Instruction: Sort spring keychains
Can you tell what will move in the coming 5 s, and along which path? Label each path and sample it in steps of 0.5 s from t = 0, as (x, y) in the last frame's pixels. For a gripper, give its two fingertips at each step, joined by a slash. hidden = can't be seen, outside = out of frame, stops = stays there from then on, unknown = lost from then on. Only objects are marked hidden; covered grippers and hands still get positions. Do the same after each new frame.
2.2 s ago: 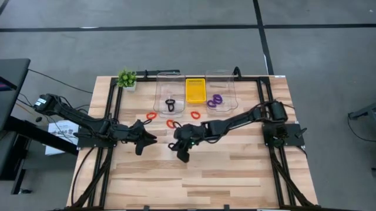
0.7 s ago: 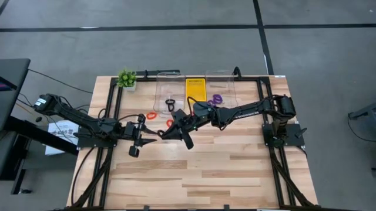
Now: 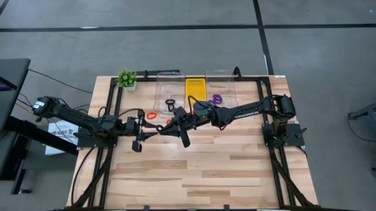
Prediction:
black spring keychain: (160, 128) (160, 125) (160, 126) (161, 126) (161, 127) (161, 128) (160, 129) (160, 125) (160, 121) (160, 112) (160, 103)
robot's left gripper: (159, 128)/(159, 133) (162, 127)/(162, 132) (163, 121)/(163, 126) (163, 127)/(162, 132) (163, 127)/(161, 132) (162, 129)/(162, 130) (162, 128)/(162, 130) (162, 128)/(162, 129) (163, 123)/(163, 124) (162, 113)/(162, 114) (164, 104)/(165, 105)
robot's right gripper: (160, 133)/(160, 132) (160, 129)/(160, 129) (160, 131)/(160, 130) (160, 128)/(160, 127) (161, 129)/(160, 128) (160, 128)/(160, 127) (161, 132)/(160, 129) (161, 134)/(160, 128) (168, 134)/(166, 127) (191, 129)/(189, 124) (204, 134)/(203, 130)

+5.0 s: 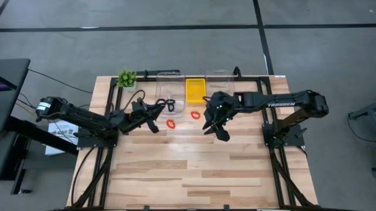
black spring keychain: (160, 103) (166, 96) (170, 93) (172, 94) (171, 97) (170, 101) stops
robot's left gripper: (164, 104)/(165, 105) (174, 98)/(175, 99) (167, 94)/(168, 95) (172, 96)/(172, 96) (170, 100)/(171, 101) (170, 99)/(171, 100) (169, 99)/(172, 101) (168, 91)/(171, 94) (161, 108)/(161, 112) (153, 129)/(155, 131) (146, 121)/(149, 122)
robot's right gripper: (204, 134)/(203, 130) (211, 141)/(210, 137) (211, 145)/(210, 142) (205, 131)/(206, 127) (204, 122)/(205, 118) (202, 120)/(204, 117) (201, 121)/(202, 117) (199, 110)/(199, 106) (196, 122)/(197, 118) (204, 145)/(204, 141) (208, 150)/(209, 146)

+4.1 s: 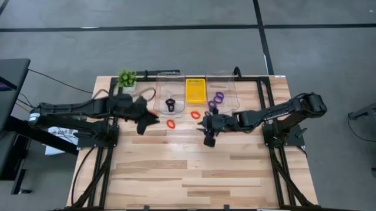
red spring keychain: (152, 115) (152, 115) (152, 115) (152, 115) (152, 115) (152, 115) (152, 119) (153, 126) (161, 144) (165, 149) (165, 149)
robot's left gripper: (158, 118)/(159, 121) (151, 127)/(154, 129) (145, 119)/(148, 120) (145, 116)/(147, 116) (145, 116)/(148, 117) (147, 116)/(150, 117) (146, 119)/(149, 121) (148, 129)/(150, 131) (160, 143)/(161, 144) (167, 142)/(167, 142) (165, 147)/(165, 149)
robot's right gripper: (197, 129)/(197, 124) (206, 148)/(207, 143) (210, 151)/(211, 147) (210, 150)/(211, 146) (210, 149)/(211, 145) (210, 149)/(211, 145) (210, 149)/(211, 145) (211, 148)/(212, 144) (210, 145)/(211, 141) (207, 143)/(208, 139) (207, 143)/(208, 139)

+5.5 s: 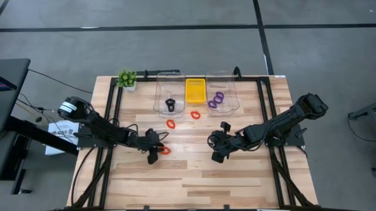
red spring keychain: (165, 150) (165, 151) (175, 143) (174, 136) (174, 135) (174, 135) (174, 134) (174, 136) (179, 127) (192, 108) (198, 96)
robot's left gripper: (163, 146)/(163, 150) (165, 149)/(165, 149) (172, 141)/(172, 142) (171, 134)/(171, 135) (171, 134)/(171, 134) stops
robot's right gripper: (208, 143)/(209, 139) (209, 142)/(210, 138) (206, 142)/(207, 138) (191, 136)/(193, 132) (186, 132)/(187, 128) (178, 140)/(179, 135) (171, 138)/(172, 134) (172, 137)/(172, 136) (175, 134)/(175, 134) (193, 106)/(193, 105) (196, 96)/(197, 95)

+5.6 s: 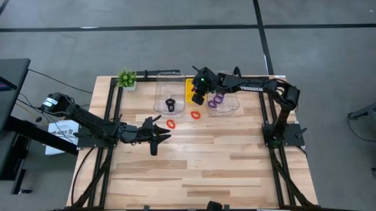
red spring keychain: (171, 124) (171, 124) (171, 124) (171, 124) (171, 124) (171, 124) (171, 126) (171, 129) (171, 136) stops
robot's left gripper: (170, 132)/(171, 136) (169, 134)/(170, 137) (167, 129)/(170, 132) (172, 123)/(175, 126) (169, 120)/(172, 123) (168, 122)/(171, 124) (168, 124)/(171, 127) (169, 133)/(171, 136) (168, 145)/(170, 149) (173, 148)/(174, 153) (174, 141)/(174, 145)
robot's right gripper: (194, 89)/(196, 86) (195, 90)/(196, 86) (217, 94)/(219, 90) (231, 101)/(234, 97) (231, 102)/(234, 98) (231, 102)/(234, 98) (231, 101)/(234, 97) (231, 101)/(234, 97) (229, 104)/(232, 100) (223, 113)/(225, 109) (219, 119)/(221, 115)

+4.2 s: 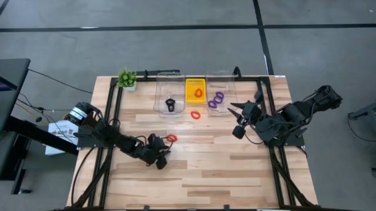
red spring keychain: (172, 138) (171, 138) (171, 138) (171, 137) (171, 136) (170, 136) (171, 135) (175, 129) (177, 126) (176, 129) (173, 127)
robot's left gripper: (169, 148)/(170, 152) (174, 143)/(175, 147) (172, 142)/(172, 146) (170, 143)/(170, 147) (171, 141)/(172, 145) (168, 138)/(169, 142) (167, 141)/(168, 143) (179, 138)/(179, 139) (176, 128)/(176, 129) stops
robot's right gripper: (228, 108)/(230, 104) (220, 115)/(223, 111) (219, 118)/(221, 114) (219, 118)/(221, 114) (219, 118)/(221, 114) (219, 118)/(221, 114) (219, 118)/(221, 114) (213, 121)/(215, 117) (188, 134)/(188, 130) (179, 135)/(179, 127) (175, 133)/(175, 124)

